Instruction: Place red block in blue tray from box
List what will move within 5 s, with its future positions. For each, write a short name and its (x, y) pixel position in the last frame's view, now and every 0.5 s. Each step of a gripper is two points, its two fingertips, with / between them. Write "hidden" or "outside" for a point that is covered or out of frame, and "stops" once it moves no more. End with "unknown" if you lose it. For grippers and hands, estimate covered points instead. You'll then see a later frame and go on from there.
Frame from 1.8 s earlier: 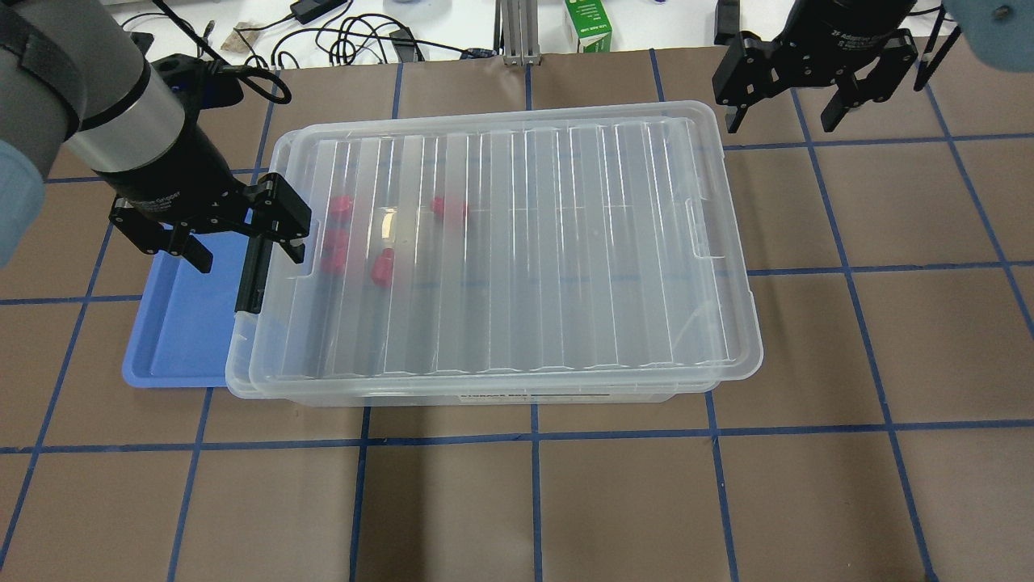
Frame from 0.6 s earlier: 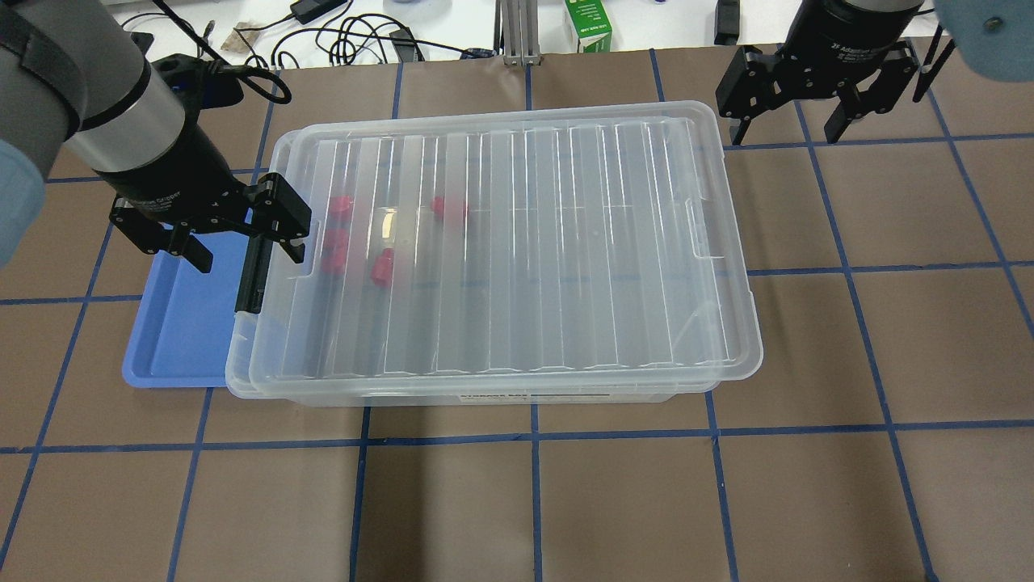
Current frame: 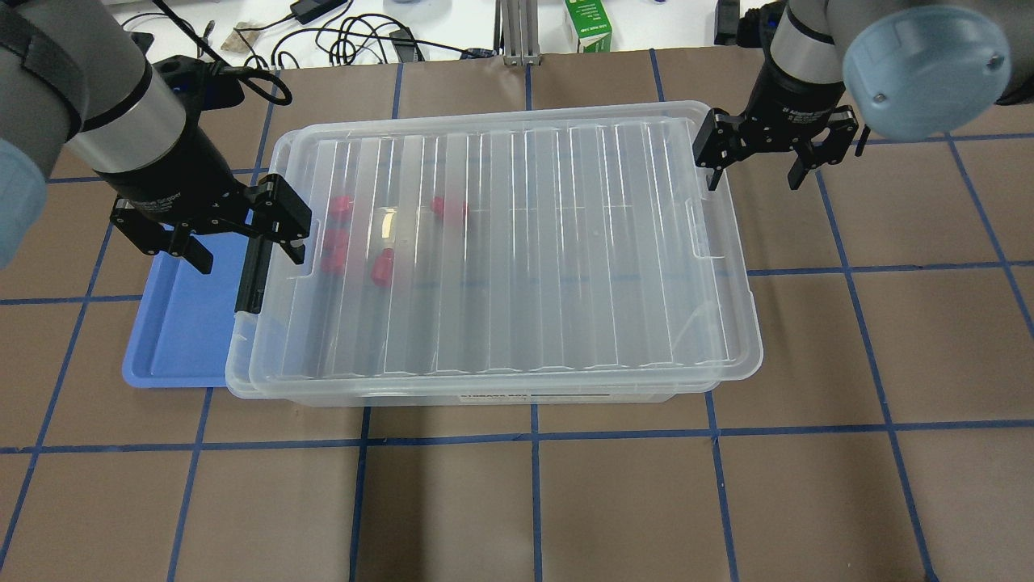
clear plastic box lid: (502, 247) (502, 247) (508, 247) (523, 245) (569, 243) (615, 241) (650, 241) (679, 241) (695, 241) stops
robot's left gripper: (215, 266)/(299, 257) (213, 265)/(296, 255) (206, 261)/(290, 251) (190, 273)/(278, 266) (196, 296)/(284, 290) (199, 287)/(286, 282) (215, 269)/(294, 263) (245, 266)/(300, 264) (289, 269)/(337, 269) (328, 271)/(371, 272) (349, 275)/(389, 277)
robot's right gripper: (714, 183)/(789, 183) (704, 216)/(774, 215) (712, 219)/(780, 217) (732, 218)/(800, 215) (772, 216)/(840, 209) (831, 214)/(899, 205) (875, 217)/(945, 206) (900, 218)/(971, 210) (918, 219)/(990, 212) (932, 214)/(1006, 208) (966, 168)/outside

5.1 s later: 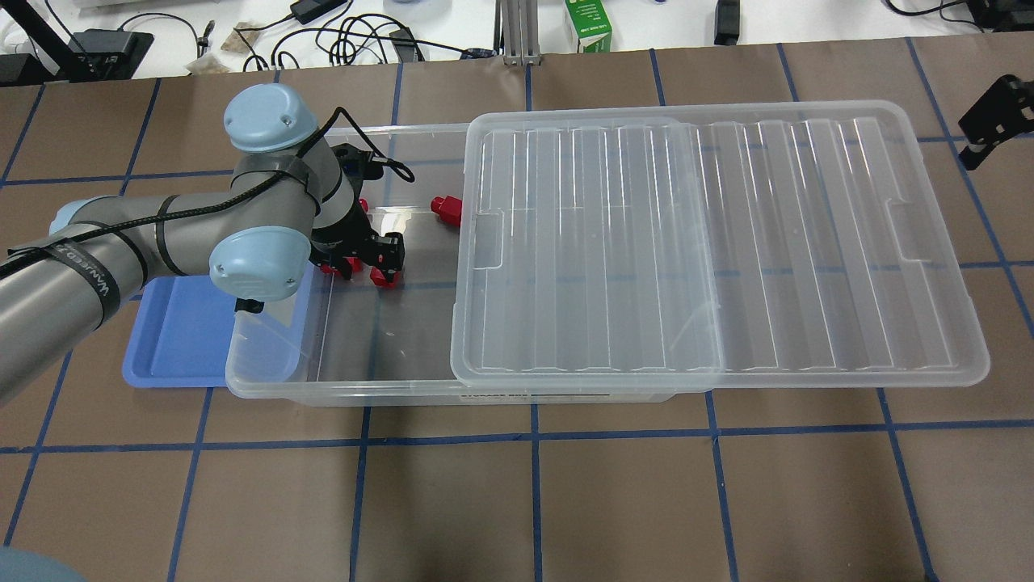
red block: (385, 268) (385, 268) (383, 268) (376, 251) (350, 214) (283, 188) (172, 205) (174, 236) (201, 262) (226, 275) (229, 275)
robot's left gripper: (351, 275)/(390, 277) (362, 277)/(399, 280) (367, 283)/(401, 285) (372, 272)/(392, 273) (351, 224)/(373, 225) (268, 193)/(294, 193) (152, 211)/(177, 210) (160, 250)/(182, 249) (196, 277)/(217, 276) (219, 288)/(238, 286) (220, 289)/(240, 288)
robot's right gripper: (968, 163)/outside (904, 146)/(1001, 141) (750, 142)/(839, 140) (732, 140)/(820, 139) (732, 141)/(820, 139) (732, 141)/(820, 139) (733, 141)/(820, 139) (773, 131)/(863, 126) (958, 129)/outside (1021, 199)/outside (988, 253)/outside

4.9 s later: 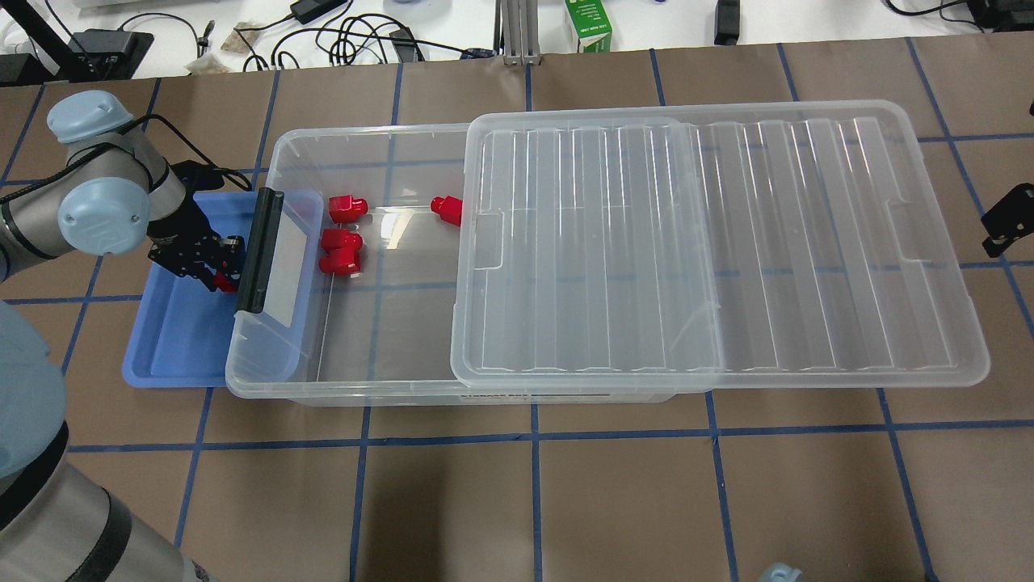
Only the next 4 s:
clear plastic box lid: (703, 243) (703, 243) (685, 242) (629, 242) (573, 244) (527, 246) (502, 247) stops
robot's left gripper: (219, 289)/(239, 287) (205, 283)/(249, 280) (168, 248)/(225, 246) (109, 206)/(179, 198) (183, 193)/(266, 182) (247, 231)/(329, 222) (224, 245)/(310, 240) stops
robot's right gripper: (993, 248)/outside (973, 261)/outside (941, 262)/(1019, 263) (881, 256)/(958, 257) (820, 246)/(896, 249) (762, 242)/(837, 245) (743, 240)/(817, 243) (752, 205)/(830, 202) (744, 188)/(835, 192)

